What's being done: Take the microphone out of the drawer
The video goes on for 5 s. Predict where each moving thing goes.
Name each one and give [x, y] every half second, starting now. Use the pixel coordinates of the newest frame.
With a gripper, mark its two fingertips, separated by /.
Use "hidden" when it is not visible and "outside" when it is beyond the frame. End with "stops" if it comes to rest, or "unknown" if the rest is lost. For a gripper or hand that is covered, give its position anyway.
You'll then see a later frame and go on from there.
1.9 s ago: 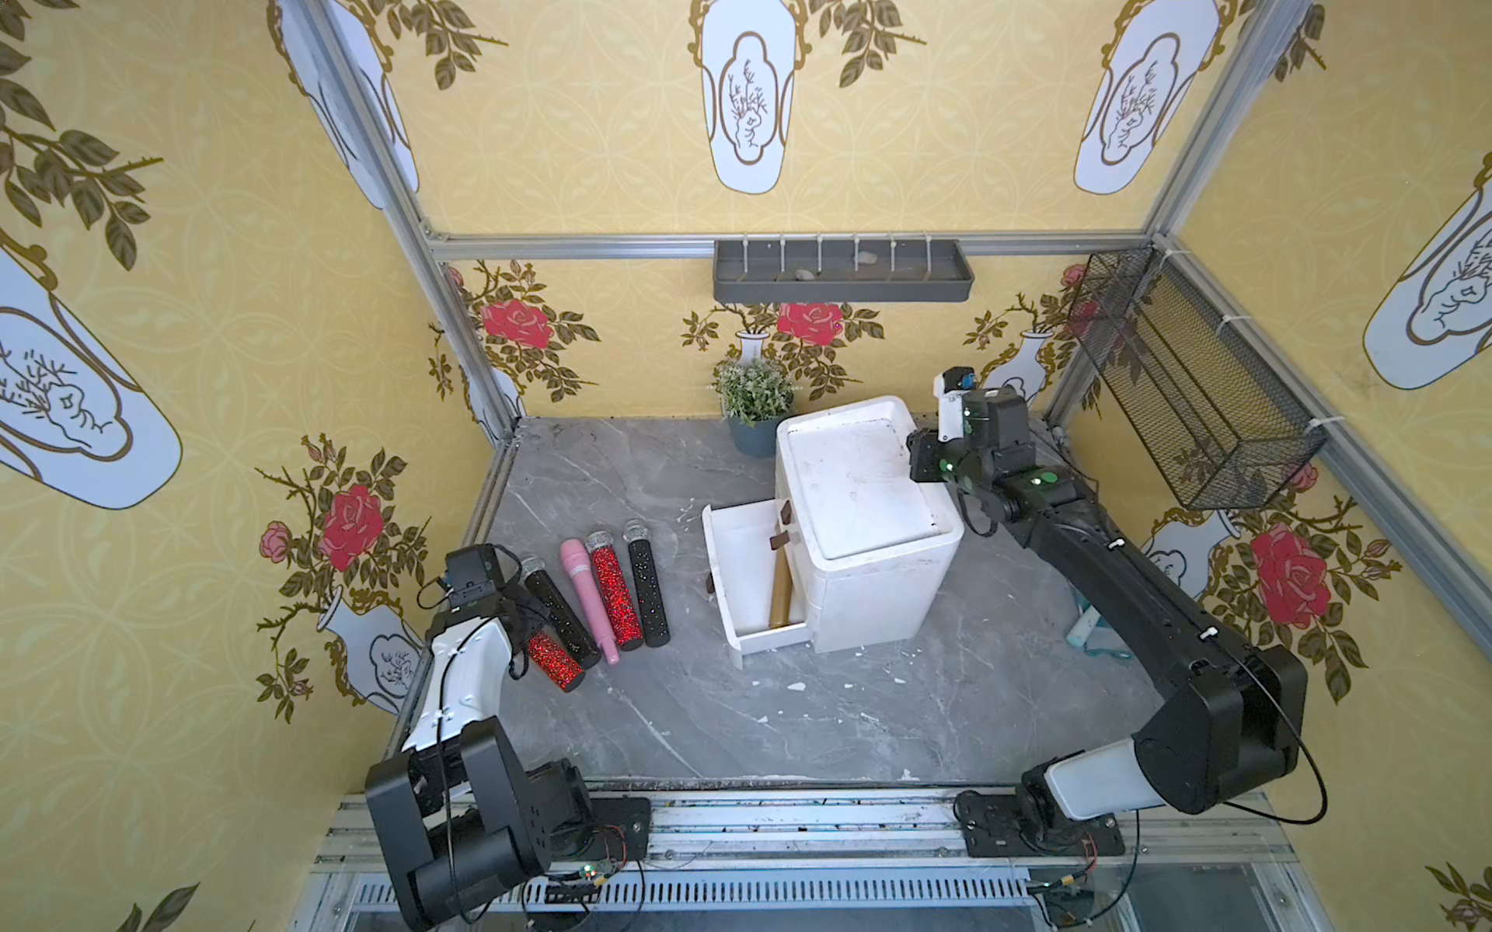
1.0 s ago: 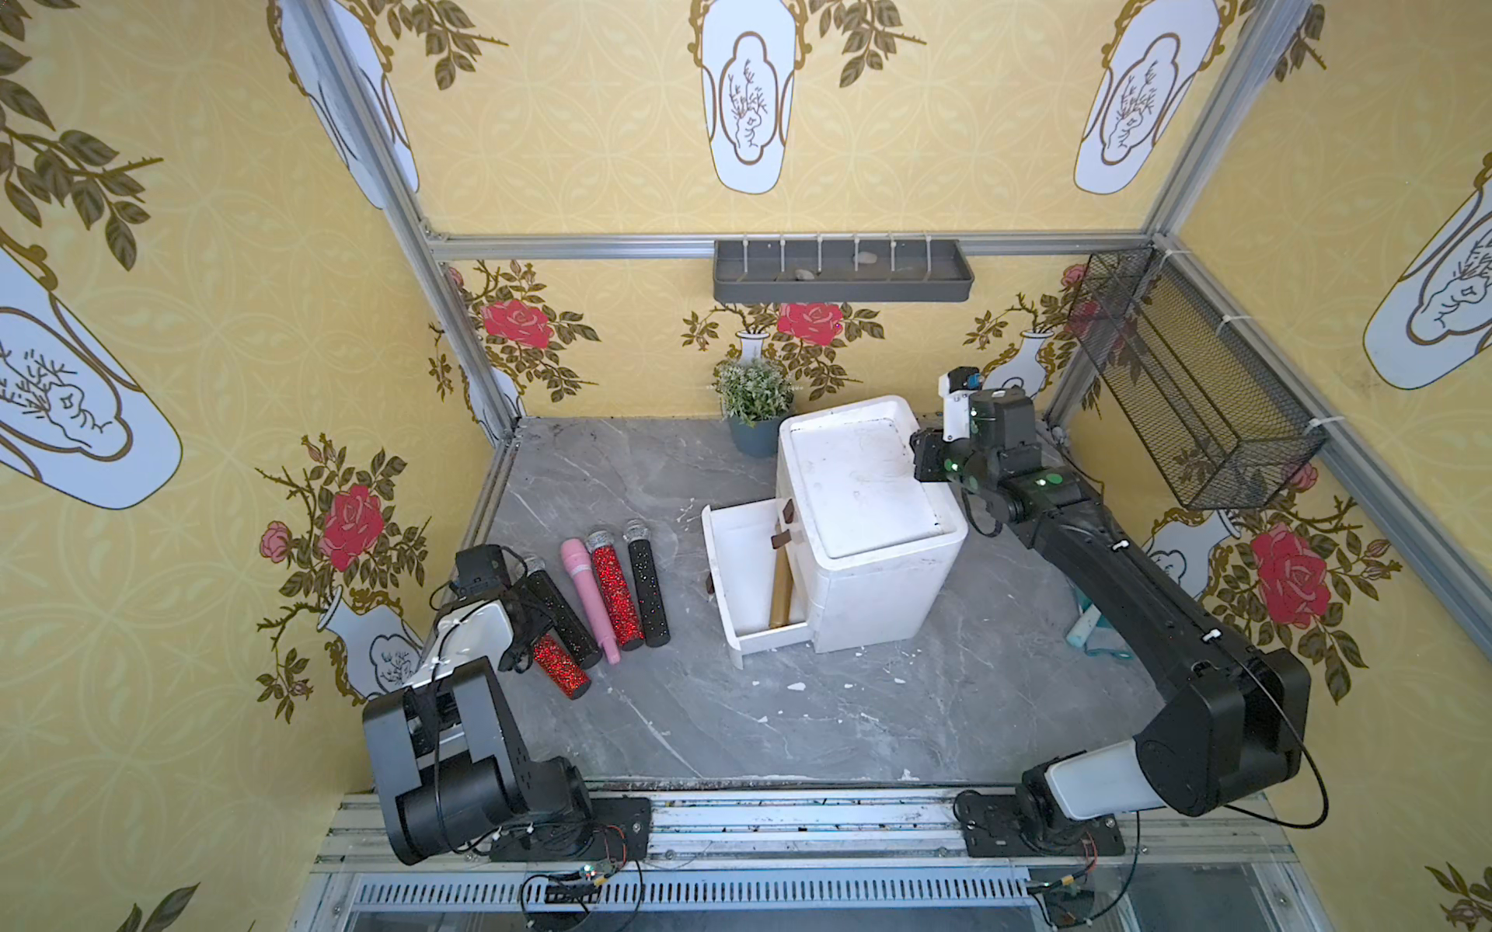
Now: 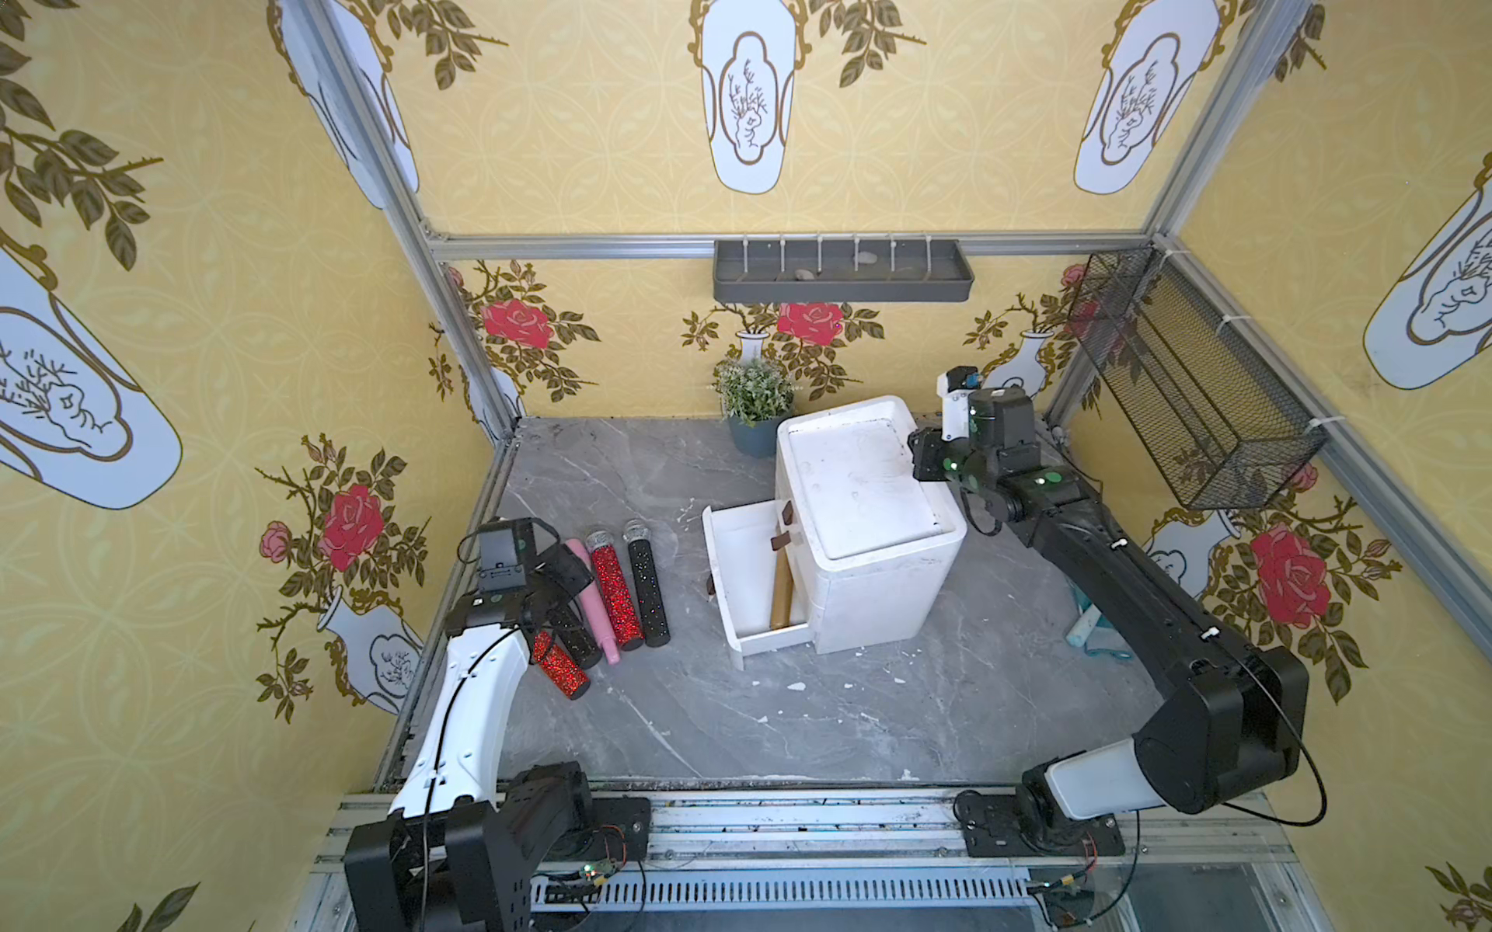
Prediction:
left gripper: [585, 569]/[571, 594] [706, 526]/[703, 551] [775, 531]/[772, 559] [789, 550]/[784, 578] [795, 564]/[786, 592] [800, 573]/[776, 592] [798, 577]/[775, 592] [797, 578]/[772, 590] [796, 578]/[770, 589] [792, 576]/[768, 588] [786, 571]/[764, 581]

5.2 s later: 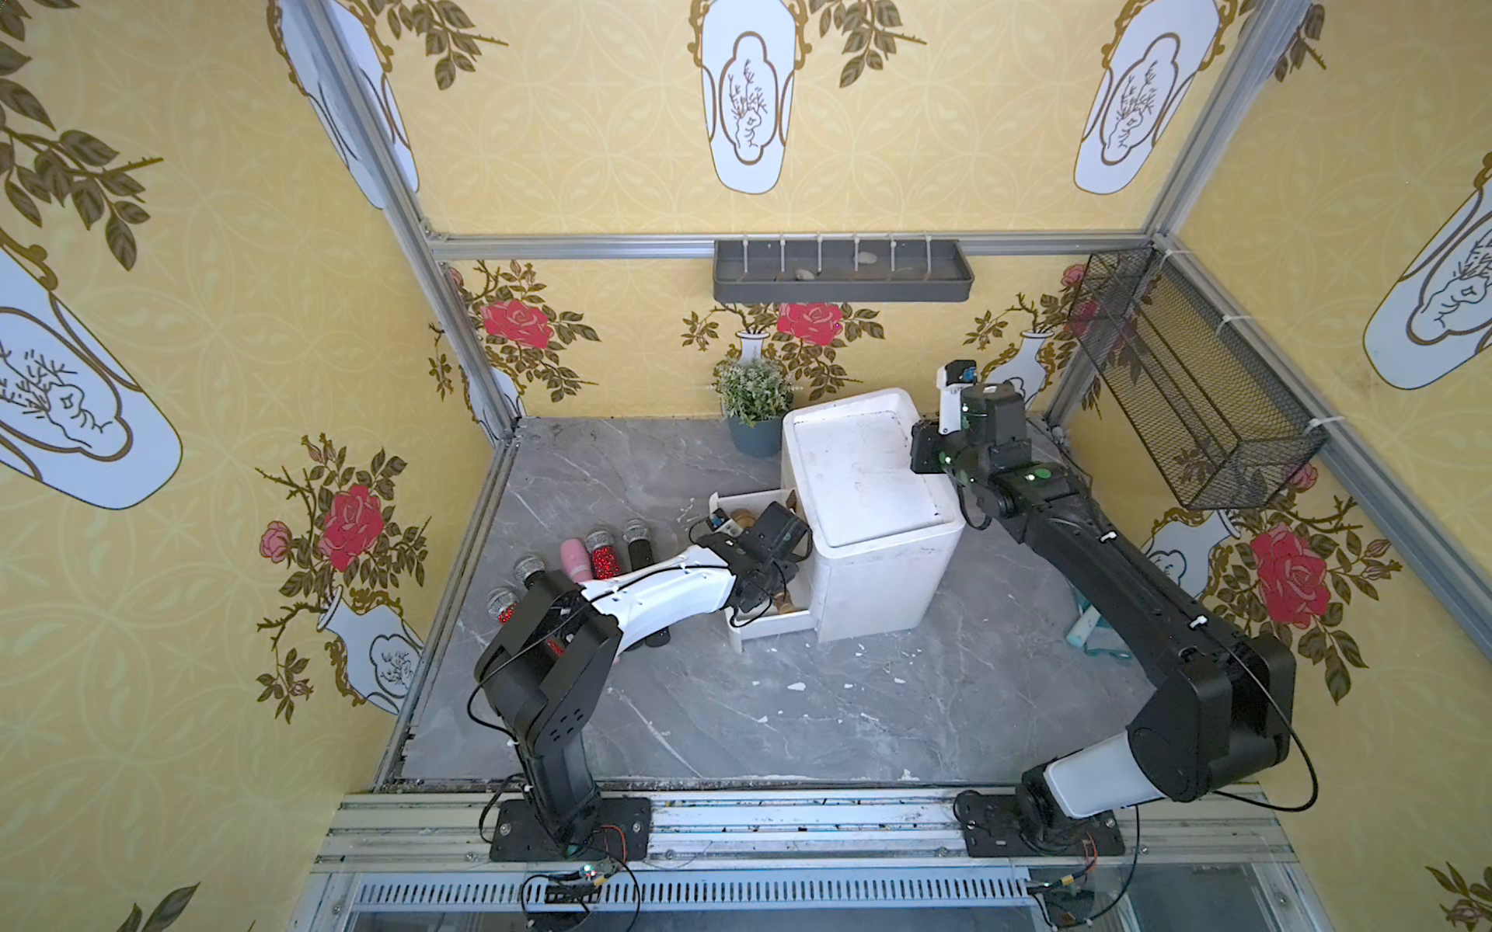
gold microphone: [765, 559] [767, 552] [772, 544] [775, 537] [765, 529] [740, 520] [687, 545] [685, 577] [685, 585] stops
left gripper: [783, 569]/[762, 578] [786, 559]/[765, 569] [789, 551]/[769, 561] [791, 544]/[770, 553] [782, 539]/[761, 548] [759, 539]/[735, 546] [704, 560]/[680, 567] [702, 584]/[678, 591] [702, 594]/[678, 601] [709, 593]/[674, 603] [709, 570]/[678, 582]

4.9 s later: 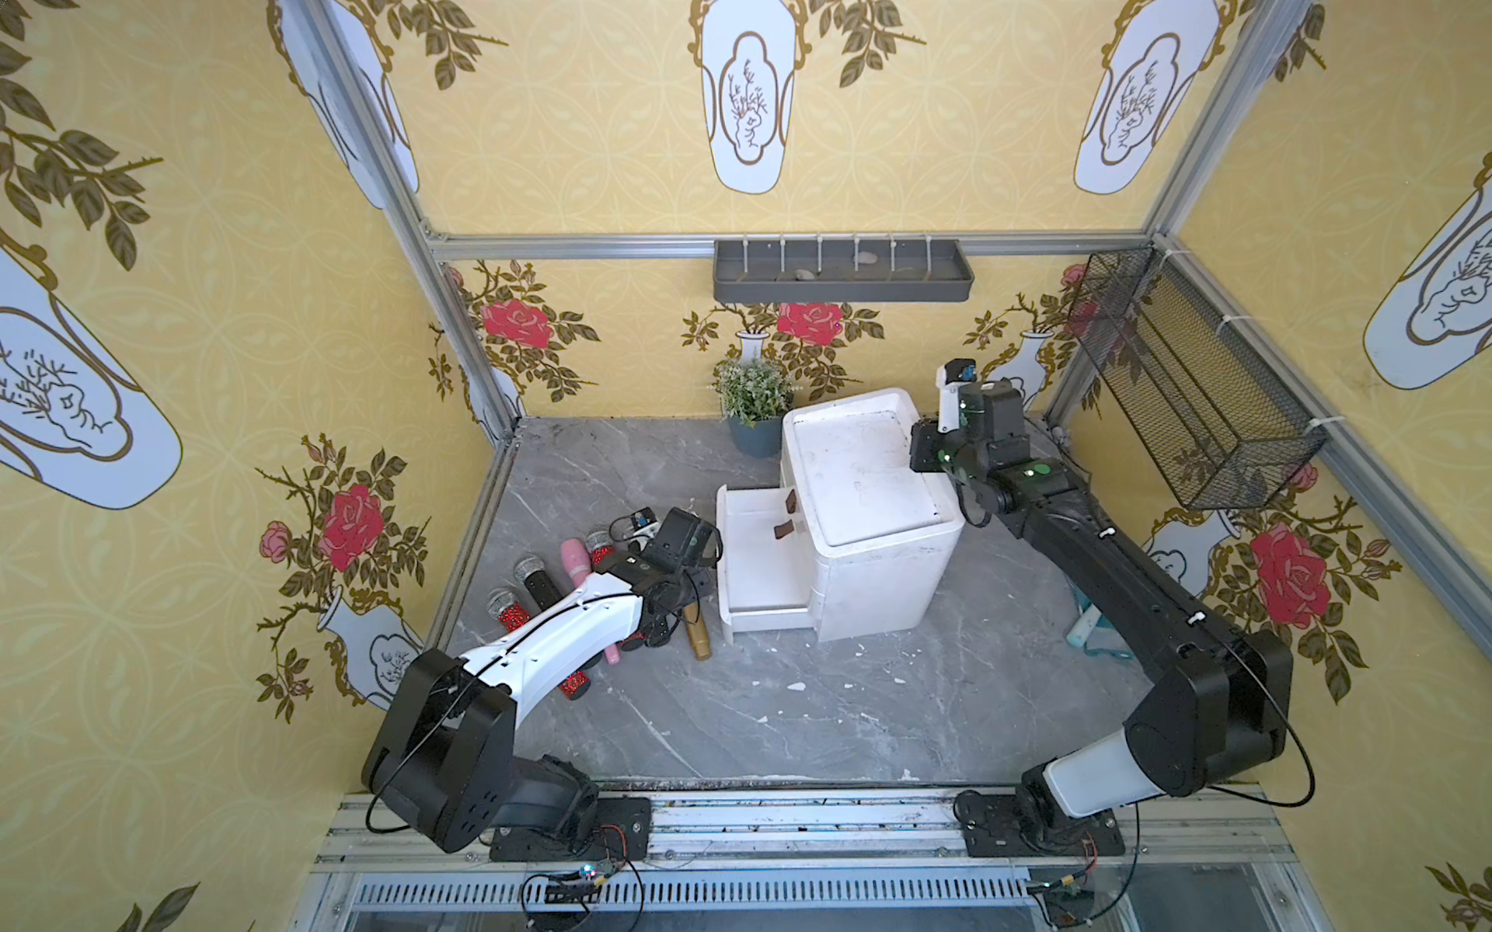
white plastic drawer: [767, 559] [767, 559] [782, 559] [815, 557] [839, 555] stops
left gripper: [711, 571]/[678, 582] [692, 564]/[674, 582] [723, 559]/[713, 576] [760, 554]/[752, 567] [788, 549]/[781, 561] [776, 530]/[770, 545] [672, 490]/[681, 519] [642, 544]/[646, 575] [635, 572]/[638, 603] [641, 589]/[643, 617] [643, 594]/[645, 622]
right gripper: [911, 429]/[914, 471] [911, 429]/[914, 471] [911, 428]/[913, 470] [910, 427]/[910, 469] [908, 426]/[908, 468] [895, 426]/[901, 463] [958, 426]/[954, 464] [962, 533]/[957, 568] [975, 571]/[967, 608] [1000, 566]/[986, 603] [998, 562]/[986, 599]

